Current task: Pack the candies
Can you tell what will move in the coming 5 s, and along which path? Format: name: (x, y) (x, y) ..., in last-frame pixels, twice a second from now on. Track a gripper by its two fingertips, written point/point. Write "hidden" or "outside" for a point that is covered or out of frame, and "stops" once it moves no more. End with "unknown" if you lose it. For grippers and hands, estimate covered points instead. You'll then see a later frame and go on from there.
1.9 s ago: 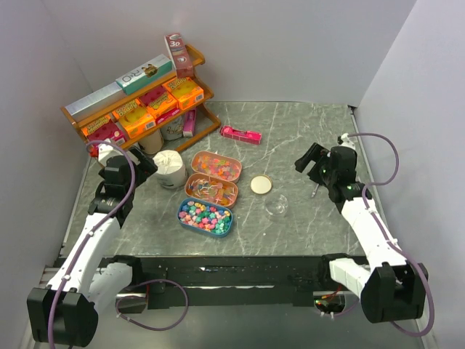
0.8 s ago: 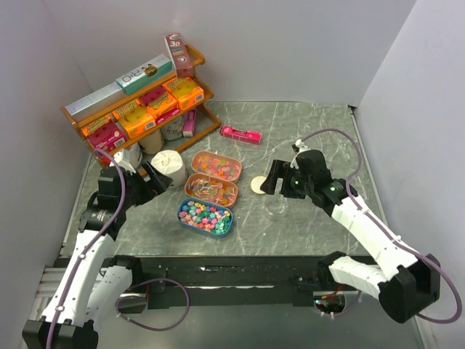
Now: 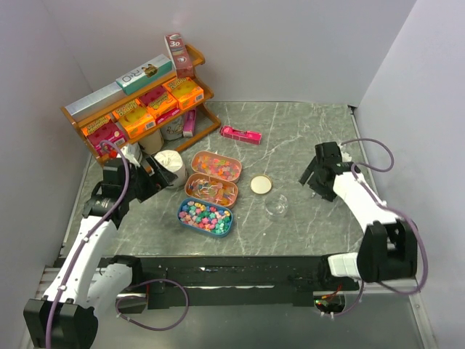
metal scoop: (321, 177) (321, 177) (307, 161) (294, 145) (249, 133) (218, 136) (197, 136) (195, 143) (198, 137) (189, 122) (196, 113)
robot's left gripper: (158, 188)/(176, 176) (158, 183)/(176, 172) (157, 178)/(176, 169) (154, 170)/(173, 162) (173, 155)/(188, 157) (185, 140)/(192, 154) (190, 136)/(196, 148) (190, 128)/(194, 132) (192, 128)/(192, 128) (179, 122)/(179, 122) (190, 118)/(190, 118)
robot's right gripper: (305, 185)/(323, 196) (308, 191)/(320, 199) (313, 195)/(314, 195) (295, 179)/(295, 179) (252, 164)/(252, 164) (230, 171)/(230, 171) (213, 175)/(213, 175) (211, 181)/(211, 181) (211, 173)/(215, 172) (236, 148)/(251, 141) (214, 123)/(233, 117)

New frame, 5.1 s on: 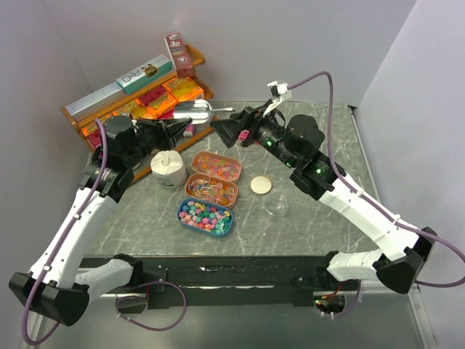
metal scoop: (198, 111) (195, 114) (187, 119) (189, 158) (192, 176) (195, 180) (197, 182) (206, 184) (222, 207) (230, 220) (225, 220)
robot's left gripper: (189, 118)/(189, 118) (188, 125)/(188, 125) (177, 126)/(177, 125) (177, 159)/(177, 158) (182, 179)/(182, 179) (186, 184)/(186, 184) (186, 186)/(188, 180) (177, 190)/(188, 168) (164, 201)/(179, 186) (163, 201)/(181, 188) (164, 208)/(179, 197)
robot's right gripper: (212, 120)/(231, 114) (213, 114)/(231, 108) (231, 129)/(255, 114) (224, 178)/(235, 157) (215, 193)/(221, 177) (213, 191)/(214, 188) (216, 189)/(216, 187) (224, 192)/(225, 191) (240, 213)/(241, 212) (246, 222)/(246, 221) (239, 220)/(239, 219)

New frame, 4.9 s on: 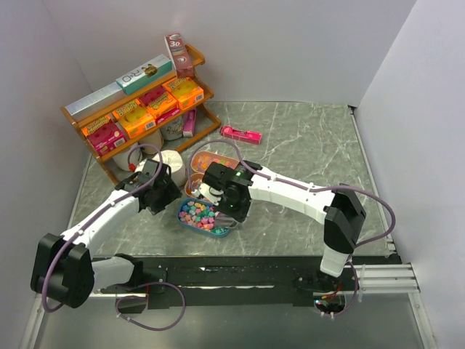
metal scoop: (226, 220) (219, 219) (212, 219) (209, 219) (211, 217) (215, 216) (224, 215) (236, 211) (250, 209) (273, 209) (281, 216)
robot's left gripper: (164, 207)/(179, 196) (169, 209)/(179, 201) (170, 209)/(179, 202) (170, 209)/(179, 202) (170, 210)/(179, 203) (169, 209)/(179, 200) (169, 209)/(180, 200) (170, 208)/(181, 199) (172, 204)/(183, 195) stops
robot's right gripper: (240, 220)/(240, 219) (230, 219)/(230, 218) (221, 220)/(221, 219) (222, 226)/(223, 225) (226, 226)/(226, 225) (230, 225)/(231, 224) (237, 222)/(237, 221) (241, 219)/(242, 218) (263, 227)/(264, 226) (280, 228)/(281, 228) (285, 237)/(287, 237)

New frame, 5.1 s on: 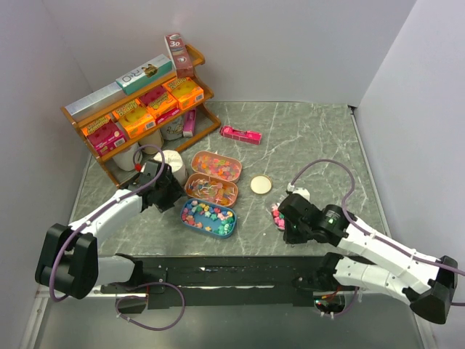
metal scoop: (282, 217) (283, 215) (283, 216) (280, 216) (280, 216) (268, 200) (234, 195) (229, 213) (224, 219) (217, 217) (211, 215)
robot's right gripper: (286, 238)/(287, 237) (288, 234)/(290, 234) (288, 234)/(289, 234) (287, 232)/(288, 232) (285, 232)/(287, 233) (277, 216)/(278, 216) (249, 208)/(250, 208) (244, 222)/(245, 221) (239, 226)/(240, 225) (232, 222)/(233, 221) (227, 221)/(228, 220)

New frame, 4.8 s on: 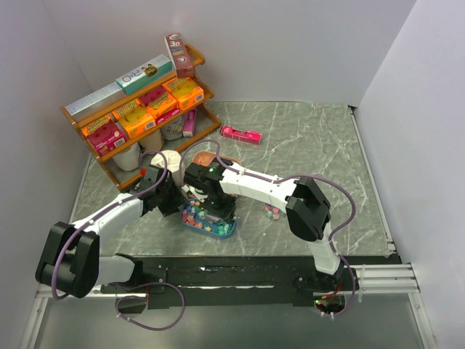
metal scoop: (213, 216) (209, 214) (213, 215) (216, 213) (222, 209) (244, 208) (273, 212) (279, 212) stops
robot's left gripper: (178, 209)/(188, 202) (180, 209)/(189, 203) (179, 210)/(188, 203) (178, 208)/(188, 201) (175, 205)/(187, 196) (172, 201)/(188, 190) (173, 202)/(189, 191) (173, 202)/(189, 192) (173, 202)/(190, 190) stops
robot's right gripper: (229, 222)/(230, 221) (223, 221)/(223, 220) (231, 224)/(231, 223) (234, 224)/(235, 223) (240, 223)/(241, 222) (260, 225)/(261, 224) (283, 230)/(285, 230) (285, 232)/(286, 232) (280, 233)/(281, 233) stops

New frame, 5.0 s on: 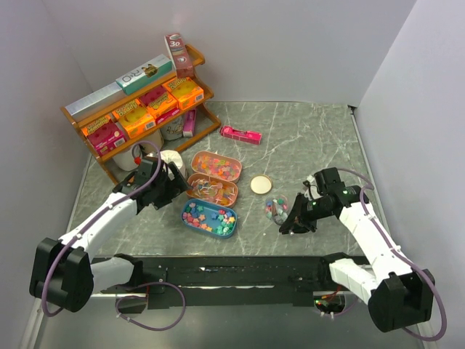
metal scoop: (279, 214) (277, 214) (271, 207) (258, 189) (244, 170) (233, 165) (229, 170) (234, 173) (231, 176) (229, 186) (229, 191)
robot's left gripper: (171, 200)/(190, 187) (171, 198)/(190, 185) (174, 195)/(193, 183) (186, 172)/(205, 165) (204, 163)/(221, 158) (202, 155)/(220, 150) (203, 163)/(217, 162) (207, 168)/(219, 168) (195, 168)/(212, 166) (185, 175)/(197, 172) (182, 184)/(192, 182)
robot's right gripper: (281, 230)/(281, 231) (278, 230)/(278, 231) (281, 217)/(282, 218) (262, 177)/(263, 177) (253, 183)/(254, 183) (253, 186)/(254, 185) (245, 180)/(246, 179) (247, 179)/(248, 178) (242, 176)/(243, 175) (243, 190)/(244, 189) (246, 191)/(246, 190)

